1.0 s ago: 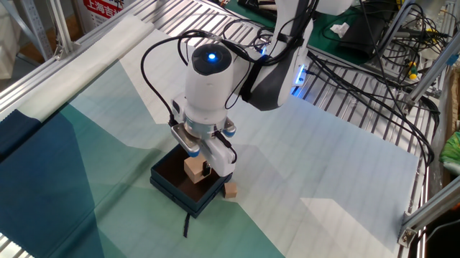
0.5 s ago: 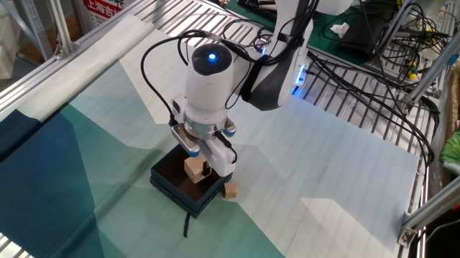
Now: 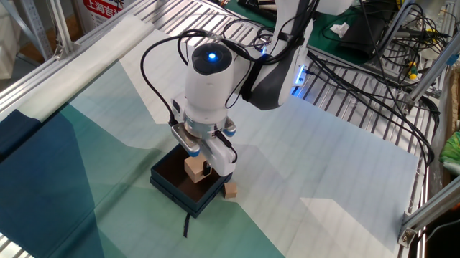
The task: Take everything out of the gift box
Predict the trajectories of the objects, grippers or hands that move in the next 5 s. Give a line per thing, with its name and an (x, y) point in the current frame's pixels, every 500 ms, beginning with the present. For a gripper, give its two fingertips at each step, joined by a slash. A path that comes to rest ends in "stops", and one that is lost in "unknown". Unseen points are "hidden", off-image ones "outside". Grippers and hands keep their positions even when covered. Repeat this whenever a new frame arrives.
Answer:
large wooden cube: (198, 168) (198, 167) (199, 166) (201, 165) (204, 164) (206, 163) (213, 164) (219, 167) (224, 170) (227, 174) (227, 174)
gripper: (196, 160)/(206, 172) (197, 159)/(206, 171) (197, 159)/(207, 171) (199, 157)/(209, 169) (202, 156)/(212, 169) (205, 155)/(214, 168) (210, 155)/(220, 168) (218, 158)/(228, 172) (222, 161)/(232, 175) (226, 165)/(235, 179) (225, 165)/(236, 178)

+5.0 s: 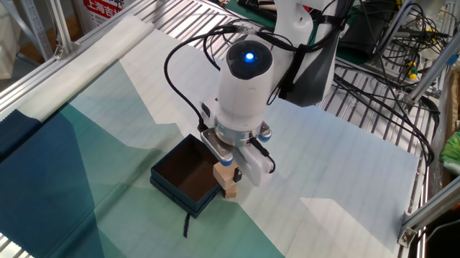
large wooden cube: (227, 174) (229, 175) (238, 181) (246, 194) (249, 205) (249, 210) (248, 212) stops
gripper: (225, 165)/(236, 178) (224, 165)/(237, 177) (234, 170)/(247, 183) (243, 181)/(256, 194) (246, 195)/(259, 209) (247, 202)/(259, 215) (246, 203)/(258, 217) (246, 204)/(258, 217) (246, 204)/(258, 217) (240, 198)/(263, 223) (240, 190)/(264, 214)

